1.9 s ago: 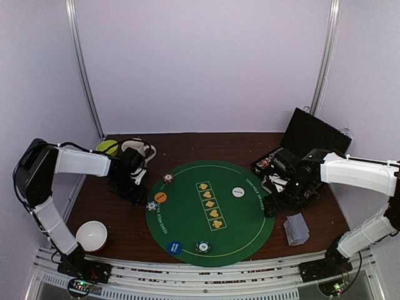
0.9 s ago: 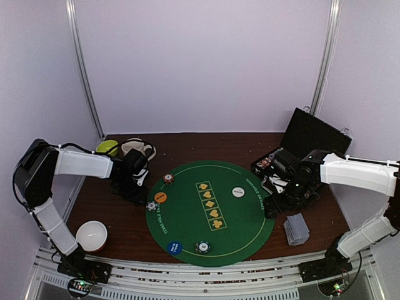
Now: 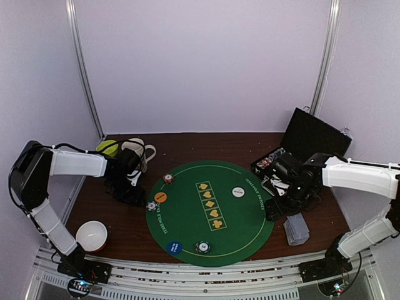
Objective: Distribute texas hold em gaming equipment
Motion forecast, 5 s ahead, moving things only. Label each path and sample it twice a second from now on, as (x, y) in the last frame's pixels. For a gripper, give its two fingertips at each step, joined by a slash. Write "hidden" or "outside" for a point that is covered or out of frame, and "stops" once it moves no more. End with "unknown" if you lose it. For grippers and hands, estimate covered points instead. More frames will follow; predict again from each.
left gripper: (133, 203)/(145, 199) (134, 194)/(145, 190) (137, 179)/(146, 174) (143, 162)/(150, 152) (143, 154)/(150, 145) (144, 145)/(151, 137) stops
right gripper: (268, 220)/(277, 219) (271, 214)/(280, 212) (276, 204)/(286, 202) (277, 172)/(291, 173) (284, 183)/(298, 183) (291, 194)/(306, 194) (289, 208)/(311, 206) (286, 222)/(316, 218) (282, 228)/(317, 224) (284, 228)/(312, 227) (287, 233)/(308, 233)

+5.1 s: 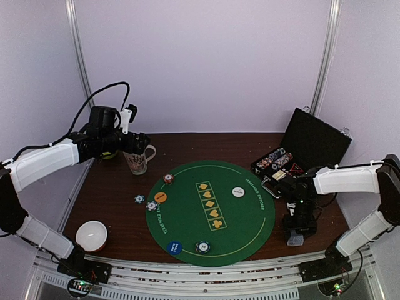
deck of blue-backed playing cards: (296, 232) (293, 229) (256, 219) (245, 221) (241, 222) stops
left gripper: (143, 146)/(150, 139) (143, 146)/(150, 139) (143, 146)/(149, 139) (146, 151)/(152, 143) (171, 165)/(178, 158) (197, 183)/(205, 176) (209, 197)/(216, 192) (221, 212)/(228, 207) (215, 201)/(223, 196) (207, 187)/(215, 181) (201, 178)/(209, 173)
right gripper: (287, 235)/(308, 235) (285, 232)/(304, 232) (249, 226)/(267, 218) (237, 230)/(257, 218) (249, 235)/(262, 225) (261, 237)/(268, 229) (258, 235)/(265, 226) (255, 233)/(262, 223) (255, 230)/(261, 220) (252, 230)/(259, 219) (244, 231)/(254, 220)

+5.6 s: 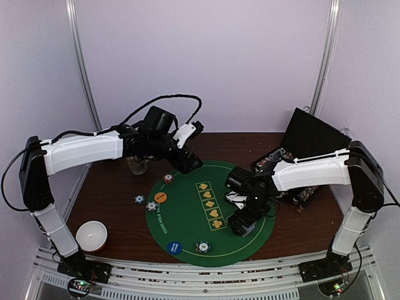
deck of blue-backed playing cards: (240, 222) (240, 222) (239, 220) (237, 216) (230, 207) (224, 202) (221, 200) (220, 200) (219, 199) (218, 199) (223, 191)
left gripper: (194, 169)/(202, 163) (194, 169)/(203, 164) (196, 171)/(204, 166) (206, 186)/(211, 182) (208, 188)/(212, 185) (210, 190)/(213, 186) (211, 191)/(214, 187) (211, 192)/(214, 187) (211, 193)/(214, 188) (211, 191)/(214, 187) (217, 184)/(218, 180)
right gripper: (236, 233)/(249, 221) (239, 234)/(249, 222) (239, 232)/(248, 220) (239, 227)/(237, 210) (234, 218)/(224, 194) (229, 213)/(214, 187) (226, 210)/(209, 184) (225, 210)/(209, 185) (225, 209)/(208, 185) (224, 209)/(207, 185) (229, 205)/(219, 173)

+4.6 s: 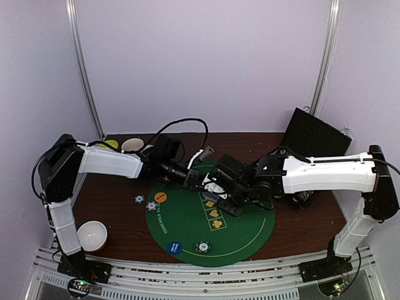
deck of blue-backed playing cards: (218, 199) (225, 189) (223, 188) (221, 188) stops
left gripper: (211, 191)/(214, 186) (218, 182)/(219, 178) (216, 181)/(218, 178) (214, 181)/(215, 176) (213, 181)/(215, 175) (212, 179)/(214, 173) (211, 175)/(213, 170) (208, 173)/(209, 170) (207, 174)/(208, 171) (207, 176)/(209, 174) (207, 178)/(208, 175)
right gripper: (224, 209)/(207, 185) (230, 204)/(223, 170) (229, 207)/(218, 180) (226, 201)/(213, 178) stops

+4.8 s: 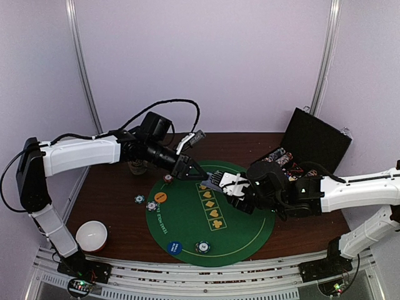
deck of blue-backed playing cards: (219, 187) (219, 187) (225, 189) (228, 190) stops
blue-backed playing card: (215, 182) (216, 181) (210, 172) (187, 162) (175, 178) (172, 187) (171, 191) (173, 198) (176, 198) stops
left gripper: (207, 179)/(208, 176) (208, 176)/(209, 174) (200, 166)/(201, 164) (176, 157)/(177, 155) (166, 175)/(167, 172) (164, 183)/(165, 181) (163, 187)/(163, 185) (164, 195)/(165, 193) (167, 196)/(168, 193) (165, 197)/(168, 194) (165, 195)/(168, 191)
right gripper: (227, 201)/(214, 178) (227, 201)/(214, 178) (231, 202)/(217, 179) (233, 203)/(219, 181) (234, 203)/(220, 181) stops

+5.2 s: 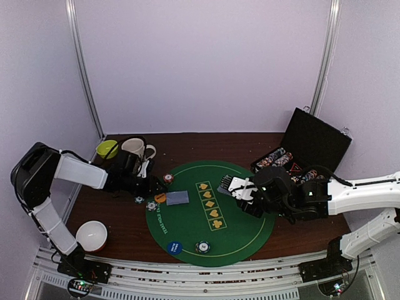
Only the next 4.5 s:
deck of blue-backed playing cards: (231, 190) (229, 191) (220, 192) (213, 193) (211, 193) (212, 193) (218, 193) (226, 187) (235, 178) (239, 174)
blue-backed playing card: hidden hidden hidden hidden (208, 192) (207, 190) (210, 183) (200, 176) (193, 194) (207, 238)
left gripper: (165, 193)/(168, 188) (179, 176)/(184, 171) (196, 178)/(199, 175) (202, 186)/(205, 181) (202, 188)/(205, 182) (202, 185)/(204, 181) (200, 179)/(201, 177) (187, 171)/(188, 169) (181, 185)/(182, 183) (199, 226)/(201, 223)
right gripper: (237, 203)/(223, 181) (234, 204)/(220, 182) (226, 204)/(210, 184) (221, 205)/(205, 185) (219, 205)/(203, 186) (221, 205)/(204, 185) (225, 205)/(209, 184) (232, 199)/(217, 178) (239, 190)/(227, 168) (243, 186)/(231, 163)

